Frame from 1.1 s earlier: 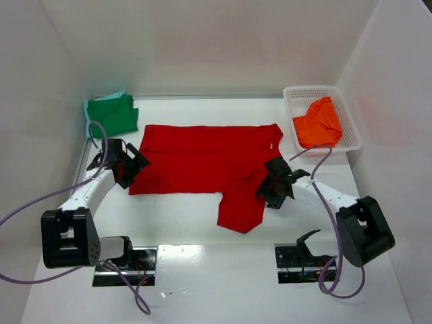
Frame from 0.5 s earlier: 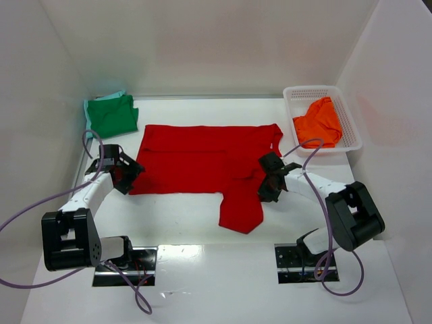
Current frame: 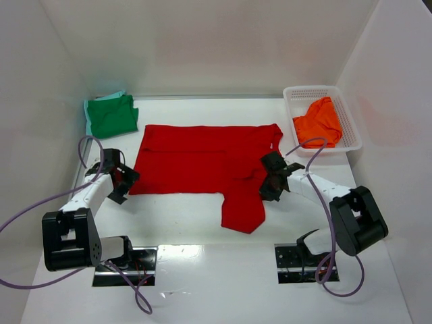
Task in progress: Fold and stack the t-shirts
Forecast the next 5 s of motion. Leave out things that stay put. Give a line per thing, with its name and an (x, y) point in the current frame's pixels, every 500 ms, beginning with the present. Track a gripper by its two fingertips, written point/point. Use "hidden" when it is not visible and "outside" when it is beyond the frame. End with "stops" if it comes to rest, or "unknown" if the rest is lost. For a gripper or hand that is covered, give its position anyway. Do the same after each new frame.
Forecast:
red t-shirt: (213, 166) (213, 166) (213, 166) (216, 158) (216, 150) (216, 149) (218, 146) stops
robot's left gripper: (125, 198)/(136, 181) (128, 197)/(133, 189) (131, 191)/(131, 191) (127, 165)/(127, 165) (127, 157)/(127, 157) (133, 148)/(133, 148) (138, 140)/(138, 140) (144, 141)/(144, 141) (144, 139)/(144, 139) (135, 134)/(148, 126) (144, 115)/(161, 108)
robot's right gripper: (263, 198)/(263, 198) (263, 197)/(263, 197) (263, 197)/(263, 197) (267, 176)/(267, 176) (274, 162)/(274, 162) (279, 148)/(279, 148) (277, 141)/(277, 141) (278, 144)/(278, 144) (279, 145)/(279, 145) (275, 133)/(285, 139) (266, 144)/(276, 151)

